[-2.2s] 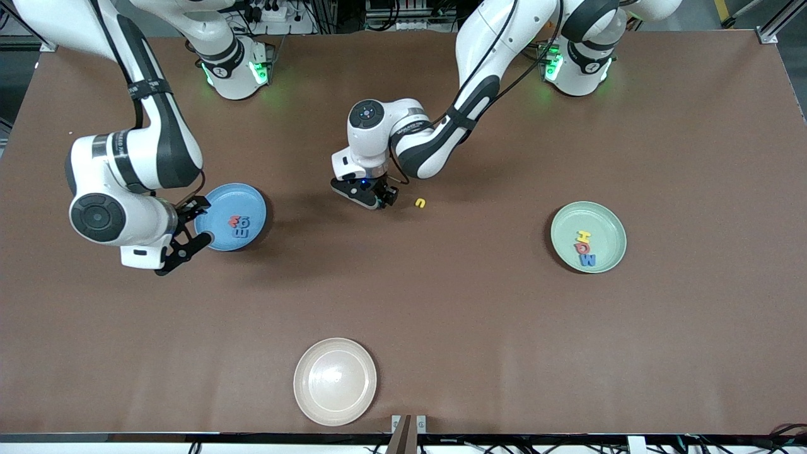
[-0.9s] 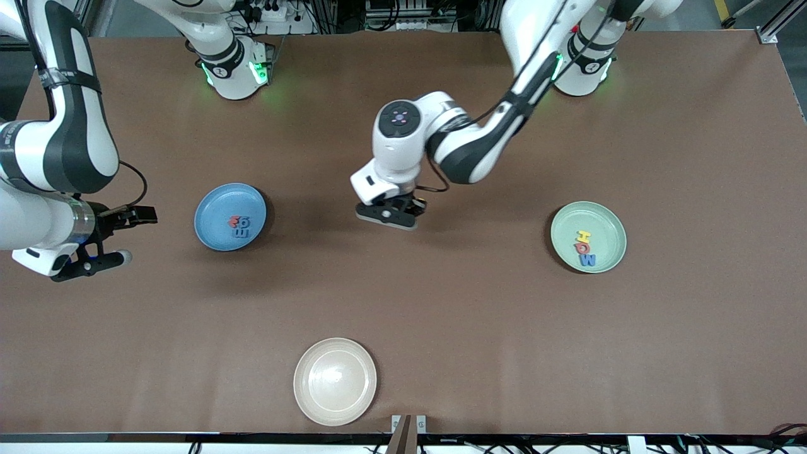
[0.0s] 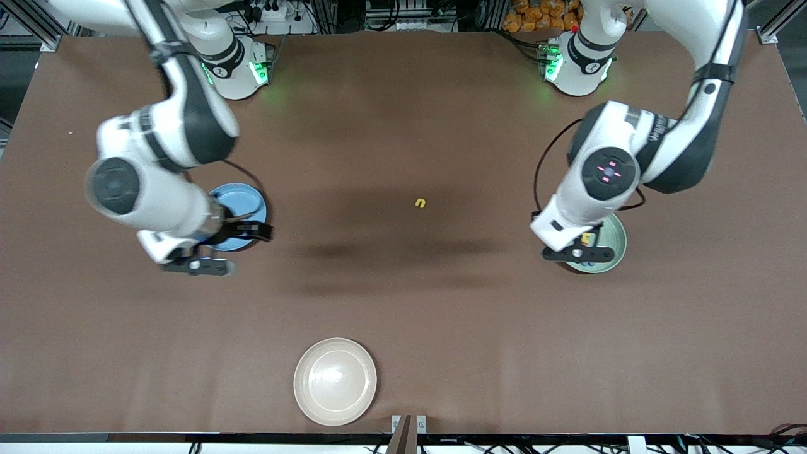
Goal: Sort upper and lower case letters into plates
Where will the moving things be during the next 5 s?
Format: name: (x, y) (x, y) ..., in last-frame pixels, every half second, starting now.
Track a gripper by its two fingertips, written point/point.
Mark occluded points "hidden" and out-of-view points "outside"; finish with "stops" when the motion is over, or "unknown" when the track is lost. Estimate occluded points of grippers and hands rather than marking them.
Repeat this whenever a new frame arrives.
yellow lowercase letter: (420, 203) (420, 203) (420, 203) hidden hidden hidden hidden hidden hidden hidden (310, 251)
robot's left gripper: (552, 230)/(564, 230) (577, 228)/(589, 227) (583, 235)/(609, 234) (615, 237)/(662, 235) (634, 211)/(688, 209) (628, 194)/(684, 192) (643, 159)/(699, 157) (673, 140)/(730, 138) (673, 147)/(730, 145) (688, 154)/(743, 151) (689, 147)/(745, 144)
robot's right gripper: (228, 235)/(267, 237) (328, 225)/(362, 229) (377, 211)/(409, 218) (396, 200)/(426, 210) (404, 201)/(433, 210) (407, 202)/(434, 212) (411, 203)/(430, 211) (416, 204)/(429, 209) (419, 204)/(427, 208) (412, 215)/(420, 219) (338, 244)/(346, 249)

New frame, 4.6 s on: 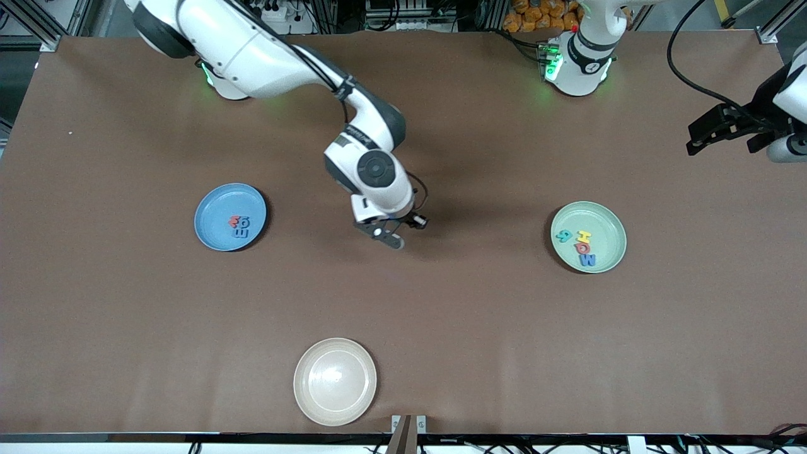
yellow lowercase letter: hidden (310, 251) (244, 239) hidden hidden (226, 230) stops
robot's right gripper: (401, 221)/(409, 225) (314, 250)/(322, 256) (238, 242)/(247, 245) (212, 231)/(221, 232) (212, 227)/(228, 230) (180, 227)/(213, 234) (106, 232)/(147, 240) (62, 204)/(111, 213) (52, 184)/(102, 194) (58, 176)/(107, 186) (59, 176)/(110, 184)

